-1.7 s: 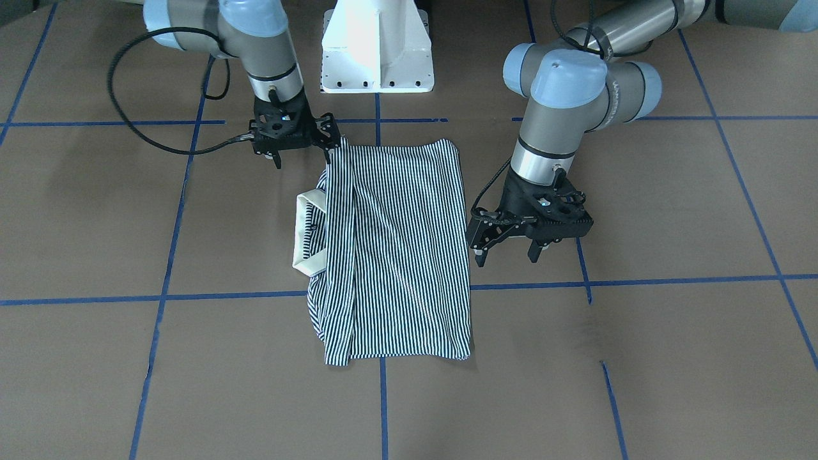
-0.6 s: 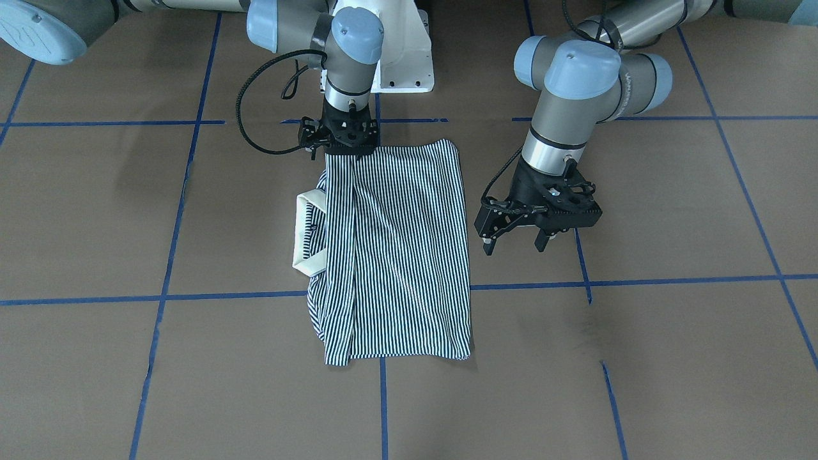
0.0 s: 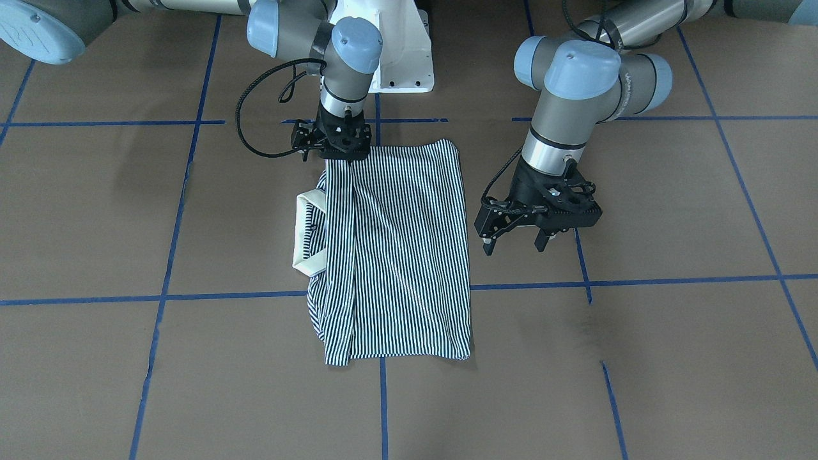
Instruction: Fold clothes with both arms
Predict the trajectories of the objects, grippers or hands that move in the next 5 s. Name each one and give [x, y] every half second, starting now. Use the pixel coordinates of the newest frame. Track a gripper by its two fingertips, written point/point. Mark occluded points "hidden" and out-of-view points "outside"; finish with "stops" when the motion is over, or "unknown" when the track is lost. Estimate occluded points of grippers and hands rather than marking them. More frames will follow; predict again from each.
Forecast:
robot's right gripper: [348, 160]/[307, 159] [339, 160]/[298, 157] [325, 164]/[283, 160] [295, 156]/[251, 152] [334, 156]/[289, 158] [360, 175]/[316, 178] [350, 185]/[308, 187] [344, 187]/[302, 189] [341, 189]/[299, 191] [324, 192]/[282, 193] [294, 184]/[250, 184]

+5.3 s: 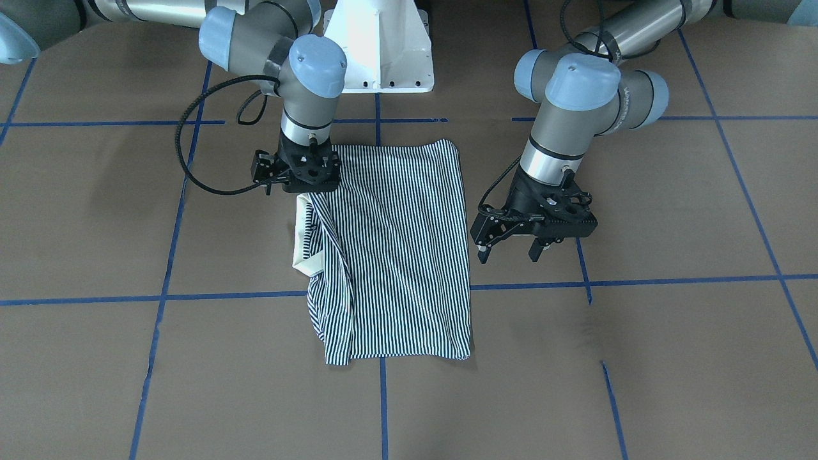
robot's right gripper: [316, 192]/[271, 194] [342, 221]/[297, 225] [335, 227]/[291, 229] [317, 229]/[273, 231] [271, 225]/[224, 227] [301, 252]/[251, 255] [351, 305]/[302, 312] [352, 307]/[304, 315] [341, 308]/[294, 316] [314, 323]/[264, 332] [262, 342]/[205, 354]

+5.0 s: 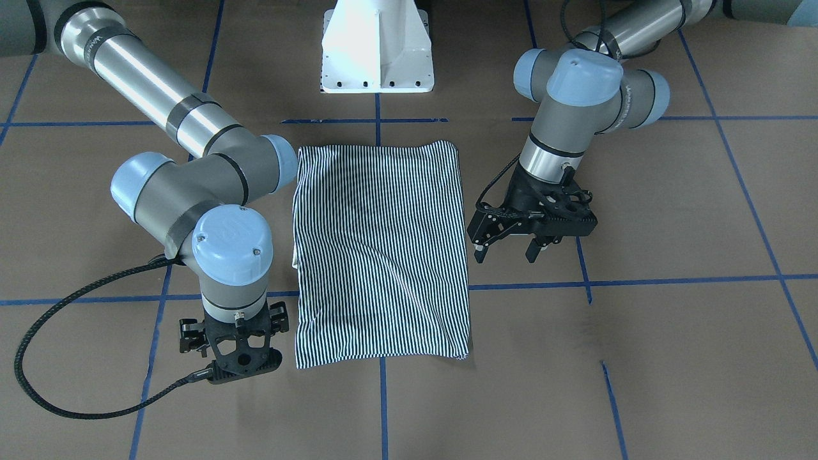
robot's left gripper: [526, 262]/[478, 261] [527, 219]/[485, 221] [490, 158]/[458, 170] [465, 139]/[434, 155] [468, 147]/[437, 165] [465, 152]/[436, 169] [457, 157]/[436, 169] [444, 160]/[443, 161] [440, 148]/[439, 149] stops
robot's right gripper: [265, 340]/[208, 352] [299, 271]/[243, 284] [307, 195]/[256, 205] [311, 188]/[261, 197] [312, 188]/[262, 197] [312, 189]/[262, 197] [312, 189]/[261, 197] [310, 188]/[260, 197] [325, 171]/[278, 170] [346, 148]/[311, 132] [346, 155]/[317, 135]

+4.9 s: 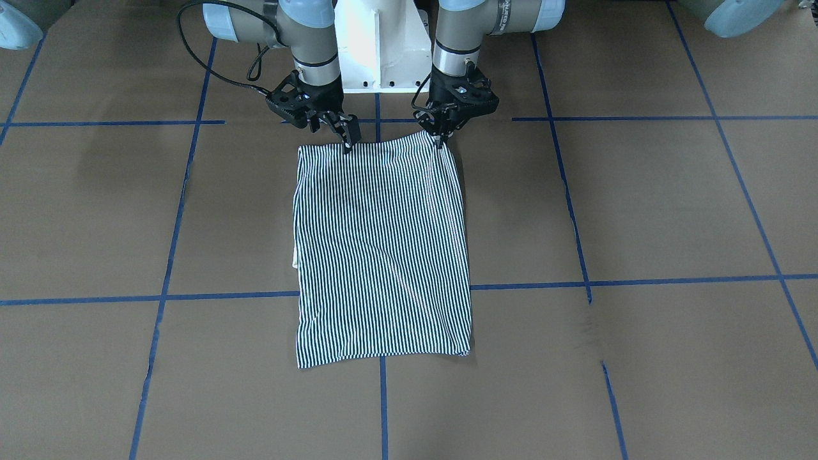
striped shirt with white collar: [381, 250] [381, 250] [381, 250] [381, 250] [381, 250] [381, 250] [380, 247] [378, 244] [378, 237] [382, 231] [388, 226]
robot's left gripper: [440, 149]/[438, 149] [439, 149]/[438, 149] [439, 149]/[438, 150] [439, 149]/[438, 150] [439, 149]/[438, 150] [439, 150]/[438, 150] [440, 150]/[438, 150] [440, 150]/[439, 150] [437, 145]/[436, 145] [430, 106]/[429, 106] [429, 86]/[428, 87]
robot's right gripper: [347, 152]/[318, 133] [346, 163]/[317, 142] [355, 172]/[327, 151] [353, 173]/[325, 152] [348, 168]/[320, 146] [345, 167]/[319, 146] [340, 163]/[327, 152] [338, 157]/[336, 156] [340, 151]/[339, 150] [343, 119]/[341, 118] [349, 111]/[348, 110]

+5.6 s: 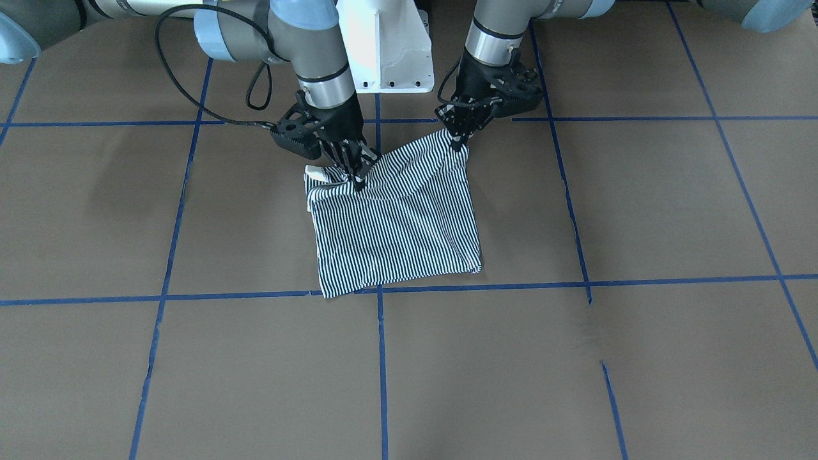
striped shirt with white collar: [395, 218] [395, 230] [396, 241] [396, 250] stops
robot's left gripper: [456, 149]/[454, 150] [463, 196]/[462, 196] [476, 240]/[472, 242] [564, 324]/[525, 340] [598, 325]/[555, 338] [659, 324]/[613, 333] [684, 326]/[637, 334] [684, 326]/[637, 334] [697, 328]/[648, 336] outside/[793, 305] outside
robot's right gripper: [360, 188]/[358, 187] [374, 247]/[372, 246] [372, 274]/[369, 273] [360, 350]/[325, 332] [335, 358]/[288, 338] [374, 295]/[324, 288] [367, 284]/[320, 285] [337, 314]/[288, 317] [271, 368]/[211, 375] [62, 351]/outside outside

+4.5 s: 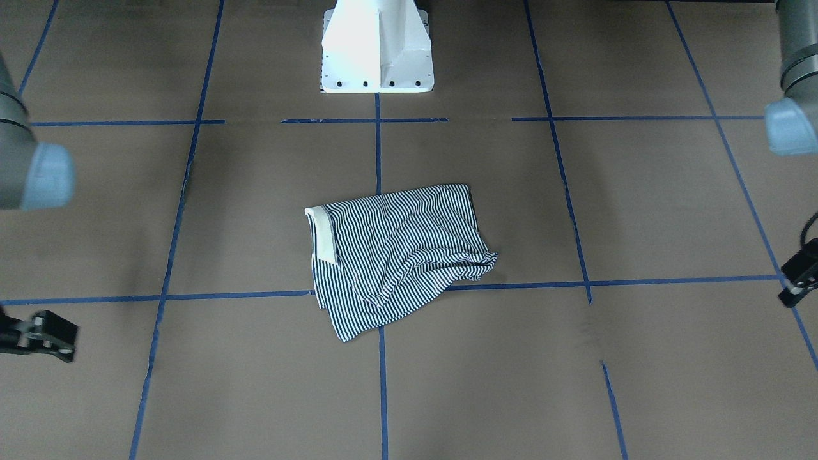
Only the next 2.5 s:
robot's left gripper: outside/[782, 308] outside outside outside outside outside
robot's right gripper: [78, 357]/[6, 370] outside outside outside outside outside

